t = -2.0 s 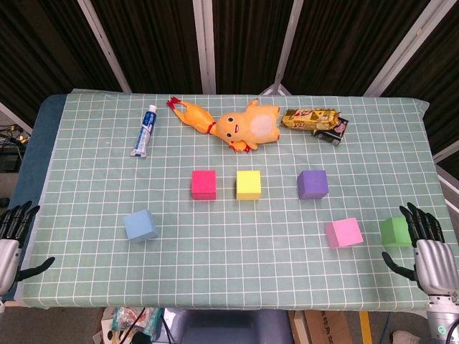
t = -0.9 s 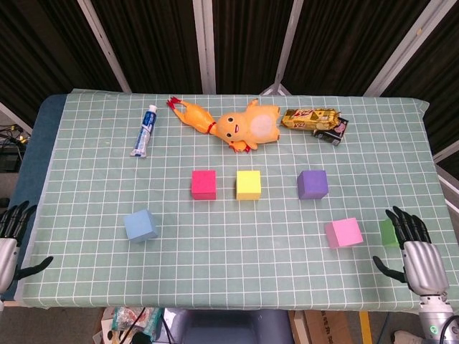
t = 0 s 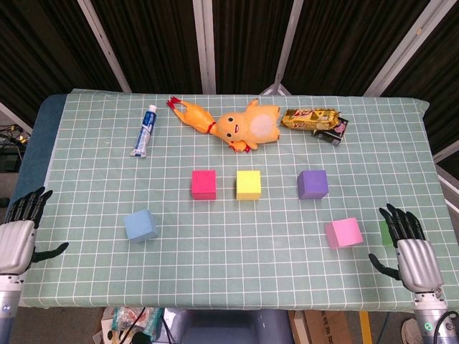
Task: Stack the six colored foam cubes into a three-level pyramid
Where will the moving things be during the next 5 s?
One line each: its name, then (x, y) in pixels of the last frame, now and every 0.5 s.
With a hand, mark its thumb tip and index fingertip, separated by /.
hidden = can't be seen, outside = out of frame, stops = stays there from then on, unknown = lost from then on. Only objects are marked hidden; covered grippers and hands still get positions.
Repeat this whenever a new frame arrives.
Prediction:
red foam cube: (204, 185) (204, 185) (204, 185) (204, 185) (204, 185) (205, 185) (209, 184) (214, 184) (219, 184) (224, 185) (225, 186)
left robot hand: (68, 244)/(52, 191) (116, 211)/(113, 158) (158, 193)/(159, 143) (181, 192)/(187, 144) (192, 196)/(200, 150) (202, 198)/(210, 153) (207, 196)/(216, 153) (214, 195)/(222, 153) (219, 195)/(226, 154) (223, 196)/(232, 156) (225, 198)/(234, 157)

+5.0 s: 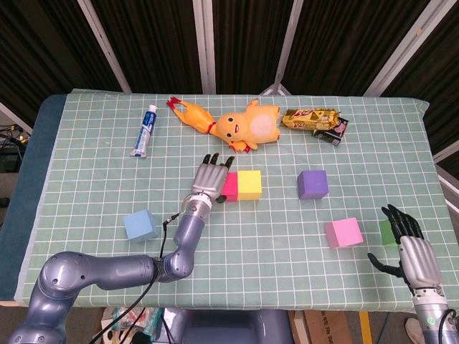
left robot hand: (225, 198)/(234, 157) (225, 196)/(233, 156) (225, 196)/(233, 155) (227, 196)/(235, 156) (224, 202)/(234, 158) (223, 201)/(232, 155) (184, 198)/(189, 146) (112, 215)/(104, 161) (90, 220)/(73, 164) (83, 219)/(62, 162) (83, 218)/(62, 161)
right robot hand: (368, 254)/(382, 208) (368, 254)/(382, 208) (368, 254)/(382, 208) (368, 254)/(382, 208) (369, 253)/(382, 207) (370, 253)/(384, 207) (371, 253)/(384, 207) (360, 247)/(369, 201) (315, 219)/(308, 174) (299, 198)/(289, 156) (306, 201)/(295, 161)

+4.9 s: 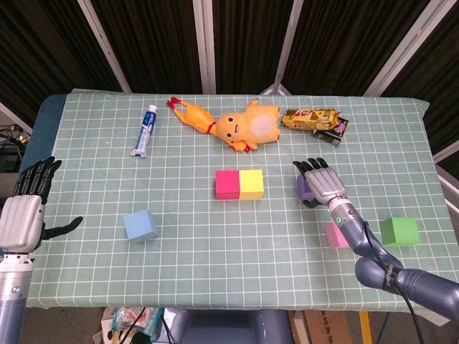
purple foam cube: (313, 184) (313, 184) (313, 183) (301, 181) (285, 184) (279, 185) (275, 183) stops
right robot hand: (304, 201)/(293, 162) (312, 198)/(303, 159) (314, 195)/(307, 155) (303, 192)/(293, 152) (289, 194)/(273, 156) (283, 195)/(267, 157) (278, 192)/(260, 156) stops

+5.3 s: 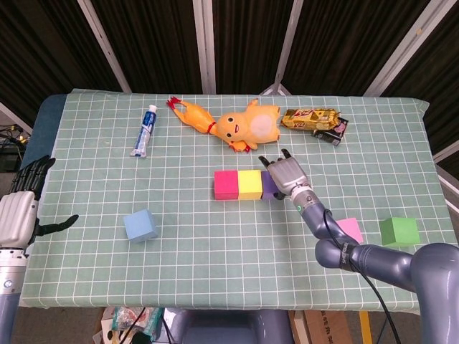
right robot hand: (275, 194)/(259, 157) (274, 193)/(259, 156) (274, 194)/(259, 157) (277, 196)/(264, 159) (290, 200)/(279, 161) (309, 207)/(297, 168) (311, 215)/(299, 177) (304, 220)/(293, 181) (301, 221)/(289, 183) stops

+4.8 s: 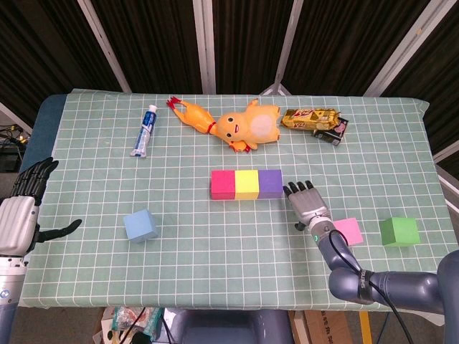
pink foam cube: (344, 233) (344, 233) (344, 233) (344, 233) (344, 233) (344, 233) (341, 231) (340, 230) (340, 231) (337, 232) (323, 219)
right robot hand: (296, 225)/(283, 186) (303, 218)/(290, 179) (311, 213)/(298, 171) (334, 229)/(316, 187) (352, 244)/(335, 202) (353, 250)/(336, 209) (345, 246)/(329, 205) (338, 243)/(323, 203) (339, 244)/(327, 204) (339, 246)/(328, 204) (326, 233)/(314, 191)

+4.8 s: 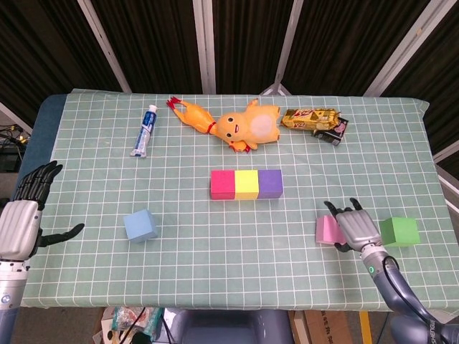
pink foam cube: (333, 230) (308, 203) (285, 181) (268, 179) (263, 176) stops
left robot hand: (84, 224)/(62, 166) (83, 223)/(61, 164) (81, 221)/(59, 163) (79, 219)/(55, 160) stops
right robot hand: (335, 244)/(325, 202) (313, 217)/(297, 175) (291, 194)/(271, 153) (272, 190)/(256, 150) (265, 188)/(252, 147) (264, 187)/(251, 146) (265, 187)/(252, 147) (265, 187)/(251, 148) (263, 186)/(249, 146) stops

